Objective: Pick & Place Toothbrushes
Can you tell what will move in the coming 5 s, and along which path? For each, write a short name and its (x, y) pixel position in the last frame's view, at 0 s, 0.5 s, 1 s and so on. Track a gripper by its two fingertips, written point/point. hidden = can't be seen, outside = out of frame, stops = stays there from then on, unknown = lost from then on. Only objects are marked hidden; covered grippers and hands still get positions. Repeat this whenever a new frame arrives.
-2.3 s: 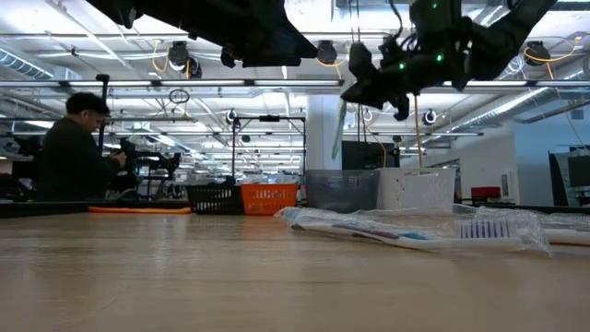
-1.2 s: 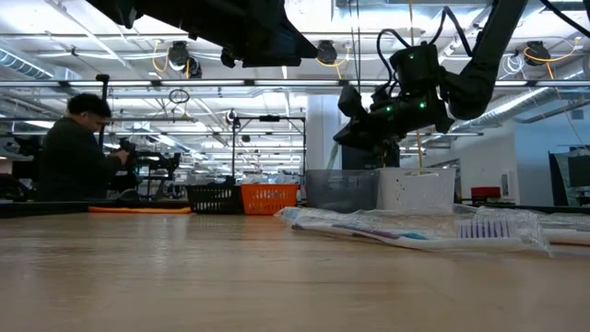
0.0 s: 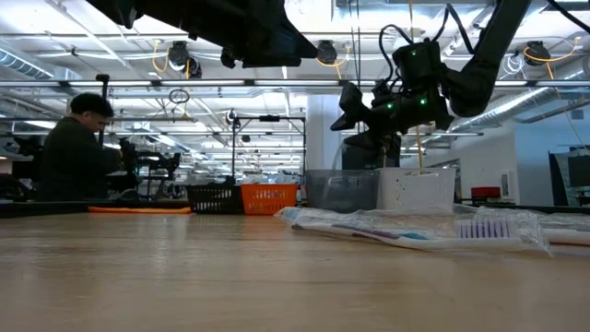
wrapped green toothbrush: (334, 172) (336, 190) stops
wrapped purple toothbrush: (546, 231) (546, 231) (546, 231) (546, 231) (546, 231) (546, 231) (540, 223) (526, 203) (512, 183) (430, 92) (379, 33)
robot's left gripper: (300, 61)/(316, 53) (300, 61)/(316, 53) (300, 61)/(316, 53) (300, 61)/(316, 53) (300, 61)/(316, 53) (300, 61)/(316, 53) (300, 61)/(316, 53) (300, 61)/(316, 53) (300, 61)/(316, 53) (303, 50)/(319, 36) (316, 14)/outside
robot's right gripper: (331, 129)/(344, 142) (326, 130)/(338, 143) (319, 114)/(325, 131) (379, 119)/(375, 146) (515, 138)/(495, 174) (571, 205)/(550, 232) (575, 250)/(559, 267) (576, 263)/(576, 263) (483, 191)/(483, 191) (388, 65)/(388, 65) outside

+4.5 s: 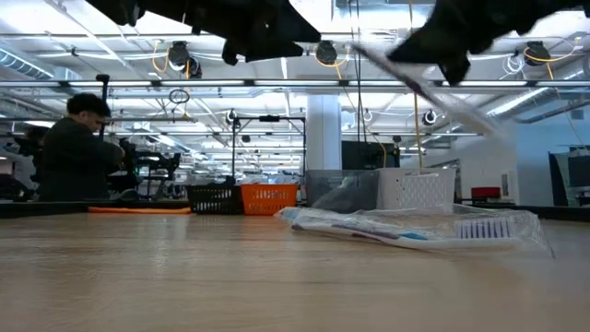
wrapped purple toothbrush: (430, 92) (379, 33) (348, 19) (342, 14) (342, 14) (343, 17) (344, 21) (344, 26) (299, 53) (251, 88) (234, 125)
robot's left gripper: (303, 50)/(319, 36) (316, 14)/outside (321, 12)/outside (322, 14)/outside (332, 24)/outside (337, 26)/outside (342, 12)/(342, 9) (342, 19)/(343, 17) (291, 49)/(291, 48) (251, 94)/(252, 94) (231, 119)/(232, 119)
robot's right gripper: (388, 65)/(388, 65) outside outside outside outside outside outside outside outside/(349, 7) (345, 0)/(349, 18) outside/(349, 14)

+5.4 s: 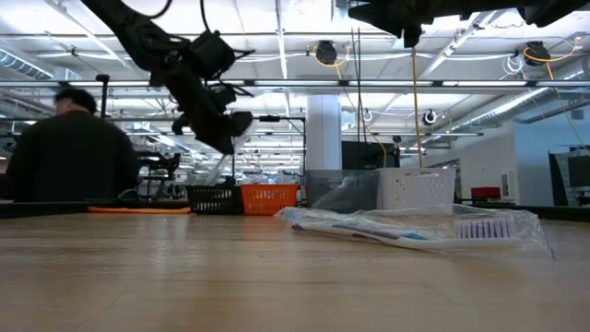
wrapped purple toothbrush: (229, 152) (224, 171) (225, 188) stops
wrapped green toothbrush: hidden hidden hidden hidden hidden hidden hidden hidden hidden (12, 209) (43, 171)
robot's left gripper: (232, 152)/(233, 152) (226, 169)/(229, 169) (221, 171)/(230, 172) (231, 165)/(244, 164) (220, 163)/(223, 157) (97, 169)/(79, 155) outside outside outside outside outside
robot's right gripper: outside/(349, 14) outside/(349, 14) outside/(349, 15) (347, 12)/(350, 30) (348, 17)/(350, 33) (348, 21)/(351, 37) (348, 21)/(351, 36) (348, 21)/(351, 36) (348, 21)/(351, 36) stops

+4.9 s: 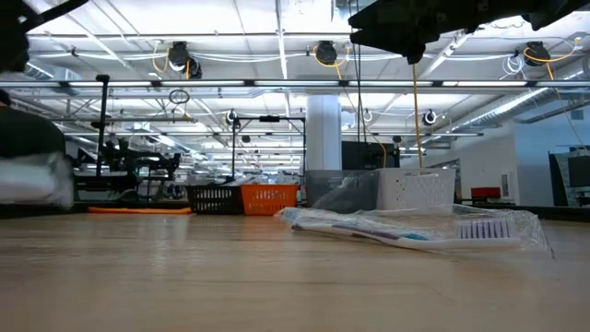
wrapped green toothbrush: (23, 182) (122, 128) (220, 75) (270, 41) (293, 25) (315, 28) (323, 39) (322, 39) (322, 46) (324, 66) (333, 95)
robot's left gripper: outside (42, 104)/(37, 97) (218, 94)/(218, 91) (284, 49)/(285, 47) (297, 29)/(298, 27) (320, 33)/(321, 31) (328, 42)/(330, 39) (327, 44)/(330, 39) (318, 57)/(328, 48) (301, 80)/(320, 71) (299, 86)/(318, 74)
robot's right gripper: (349, 25)/(351, 39) (349, 27)/(351, 41) (349, 27)/(351, 41) (348, 20)/(351, 35) outside/(349, 16) outside/(331, 17) (322, 7)/(325, 23) (324, 14)/(324, 16) (324, 19)/(324, 21) (326, 51)/(326, 52) (334, 78)/(335, 79)

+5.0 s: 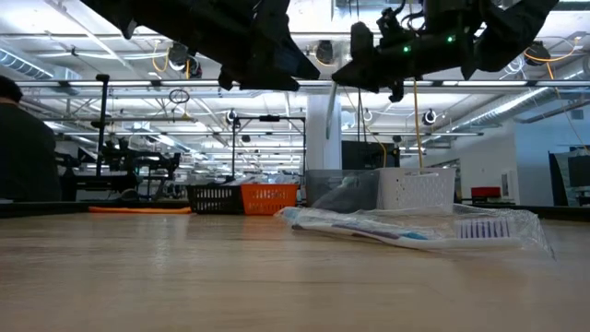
wrapped green toothbrush: (333, 95) (339, 130) (335, 152) (333, 161) (333, 167) (334, 186) stops
robot's right gripper: (334, 78)/(335, 79) (338, 115)/(340, 116) (334, 137)/(335, 138) (333, 146)/(335, 148) (330, 145)/(336, 151) (326, 142)/(339, 153) (308, 116)/(316, 132) (315, 115)/(320, 137) (338, 151)/(346, 170) (333, 197)/(343, 212) (323, 218)/(332, 230)

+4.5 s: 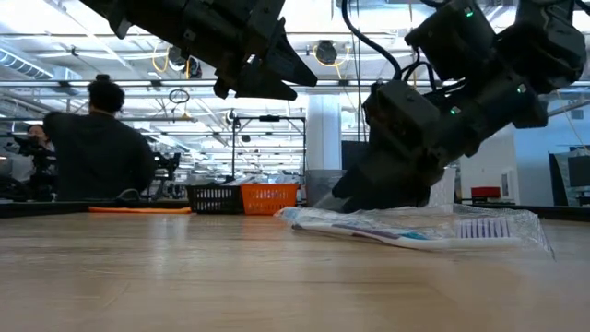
wrapped blue toothbrush: (352, 224) (352, 224) (351, 208) (349, 167) (347, 125) (350, 61) (359, 36) (353, 17) (349, 10) (345, 15) (339, 28)
robot's left gripper: (296, 95)/(315, 81) (296, 95)/(315, 82) (296, 95)/(315, 82) (298, 91)/(317, 76) (307, 65)/(326, 45) (309, 52)/(328, 28) (310, 46)/(329, 21) (320, 22)/outside (322, 14)/outside outside (332, 5)/(332, 5)
robot's right gripper: (333, 197)/(343, 212) (323, 218)/(332, 230) (330, 229)/(330, 230) (324, 198)/(324, 198) (328, 120)/(328, 120) (340, 49)/(340, 49) (347, 30)/(347, 30) outside outside outside outside

